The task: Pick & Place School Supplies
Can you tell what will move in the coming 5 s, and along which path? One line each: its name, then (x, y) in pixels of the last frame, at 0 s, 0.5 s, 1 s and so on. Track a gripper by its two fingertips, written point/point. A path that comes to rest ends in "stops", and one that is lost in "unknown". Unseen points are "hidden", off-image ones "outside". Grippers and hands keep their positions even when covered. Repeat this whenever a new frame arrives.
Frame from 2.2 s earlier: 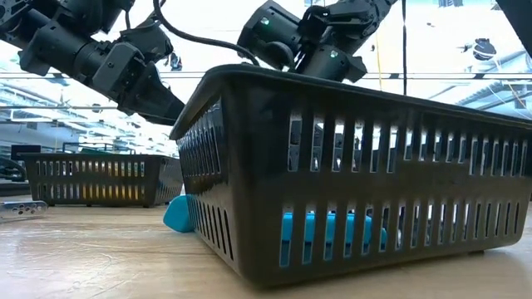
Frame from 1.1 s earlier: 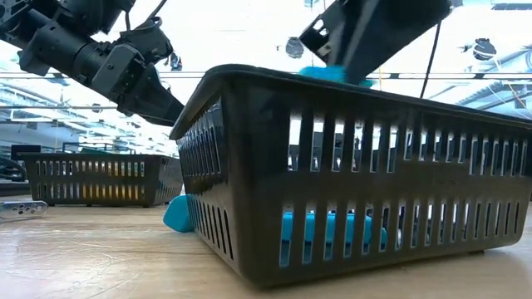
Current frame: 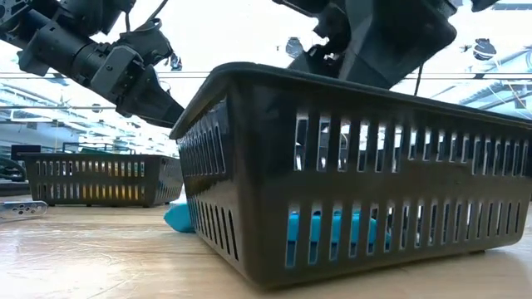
blue eraser: (193, 218) (196, 220) (199, 222) (199, 223) (199, 223) (199, 223) (199, 223) (199, 223) (199, 223) (199, 223) (208, 220)
blue eraser: hidden hidden hidden hidden hidden hidden hidden hidden (329, 84) (344, 144) (352, 187)
robot's left gripper: (199, 128)/(194, 123) (199, 128)/(194, 125) (187, 93)/(180, 85) (181, 84)/(173, 76) (180, 86)/(172, 79) (179, 88)/(171, 81) (179, 89)/(171, 82) (179, 90)/(171, 83) stops
robot's right gripper: (325, 120)/(295, 138) (230, 128)/(226, 130) (222, 136)/(227, 143) (227, 167)/(234, 174) (217, 194)/(225, 199) (228, 212)/(233, 209) (245, 199)/(246, 198) (253, 134)/(253, 133) (297, 82)/(294, 84) (337, 91)/(328, 98) (348, 201)/(342, 202)

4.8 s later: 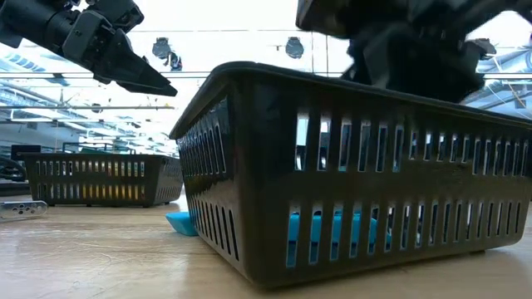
black slotted plastic basket: (356, 169) (349, 173) (355, 148) (366, 171) (368, 178) (368, 178) (368, 178) (368, 178) (368, 178) (373, 179) (377, 180)
blue eraser: (199, 223) (220, 215) stops
blue eraser: (334, 226) (309, 219) (318, 190) (320, 216) (320, 224) (320, 224) (320, 224) (320, 224) (320, 224) (335, 220) (349, 215)
blue eraser: (353, 179) (349, 199) (349, 184) (367, 208) (372, 214) (372, 214) (372, 214) (372, 214) (372, 214) (369, 212) (366, 209)
robot's right gripper: (342, 172)/(335, 174) (355, 214)/(351, 213) (352, 212)/(337, 209) (355, 190)/(328, 191) (286, 110)/(271, 114) (191, 59)/(190, 75) (169, 57)/(169, 57) outside (286, 144)/(286, 144) (354, 200)/(354, 200) (393, 220)/(393, 220)

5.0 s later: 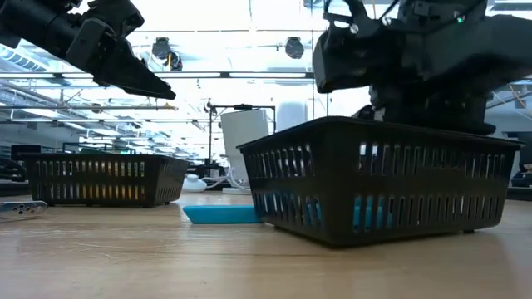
black slotted plastic basket: (377, 180) (352, 180) (332, 182) (340, 183) stops
blue eraser: (349, 215) (328, 205) (312, 197) (326, 195) stops
blue eraser: (366, 209) (338, 201) (326, 195) (349, 194) stops
robot's right gripper: (393, 220)/(393, 220) (391, 238)/(391, 238) (371, 224)/(371, 224) (315, 147)/(314, 146) (263, 136)/(252, 138) (250, 213)/(228, 198) (231, 221)/(212, 203) (221, 212)/(219, 211) (225, 175)/(224, 175) (242, 132)/(241, 132) (229, 198)/(214, 194)

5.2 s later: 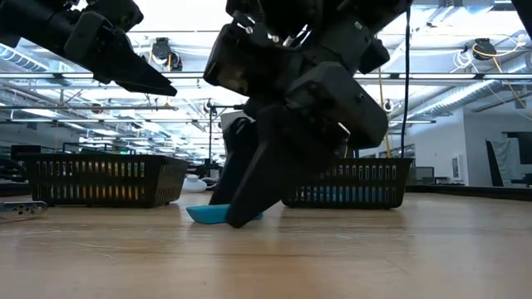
blue eraser: (224, 213) (225, 215) (251, 205) (293, 189) (335, 173) (335, 189) stops
robot's left gripper: (177, 92)/(170, 85) (177, 92)/(170, 85) (177, 92)/(170, 85) (176, 92)/(169, 85) (176, 91)/(167, 84) (170, 86)/(156, 75) (93, 44)/(53, 16) outside outside outside outside
robot's right gripper: (229, 230)/(213, 219) (221, 237)/(219, 234) (217, 147)/(216, 145) (290, 123)/(289, 121) (328, 161)/(326, 159) (316, 166)/(308, 153) (293, 34)/(289, 35) (329, 24)/(320, 32) (385, 52)/(363, 52) (395, 49)/(371, 51) (393, 46)/(369, 49)

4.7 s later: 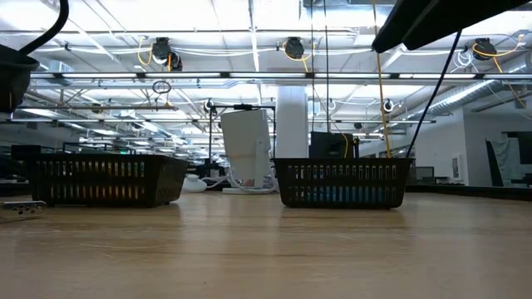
red-handled metal hole punch: (12, 210) (12, 199) (52, 65) (182, 87) (242, 99) (252, 102) (258, 103) (266, 105) (271, 102) (271, 94) (271, 87)
robot's left gripper: outside outside (8, 98)/(3, 94) (194, 107)/(193, 107) (240, 111)/(240, 110) (238, 122)/(238, 121) (249, 112)/(249, 111) (256, 127)/(257, 126) (264, 118)/(264, 117) (265, 117)/(265, 116) (268, 90)/(269, 86)
robot's right gripper: (395, 48)/(371, 50) (392, 44)/(368, 47) (376, 28)/(354, 35) (308, 94)/(305, 84) (298, 105)/(299, 87) (299, 99)/(302, 79) (295, 105)/(297, 86) (292, 108)/(294, 89) (291, 106)/(291, 92) (295, 106)/(295, 103) (298, 97)/(298, 94)

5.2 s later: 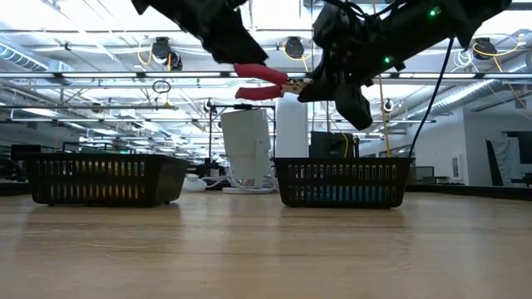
red-handled metal hole punch: (271, 84) (292, 113) (320, 133) (342, 139) (348, 152) (349, 171) (349, 179) stops
robot's left gripper: (263, 69)/(265, 62) (243, 34)/(243, 25) (224, 24)/(220, 15) (202, 24)/(198, 12) (203, 21)/(198, 10) (203, 20)/(198, 8) (203, 20)/(198, 9) (195, 23)/(189, 13) (165, 40)/(159, 30) (136, 36)/(125, 20) (135, 48)/(128, 34)
robot's right gripper: (299, 97)/(299, 94) (314, 113)/(314, 111) (341, 138)/(341, 135) (367, 140)/(367, 138) (375, 152)/(375, 150) (371, 166)/(371, 152) (371, 159)/(370, 144) (370, 139)/(370, 125) (347, 41)/(341, 48) (392, 16)/(381, 28) (431, 24)/(412, 37)

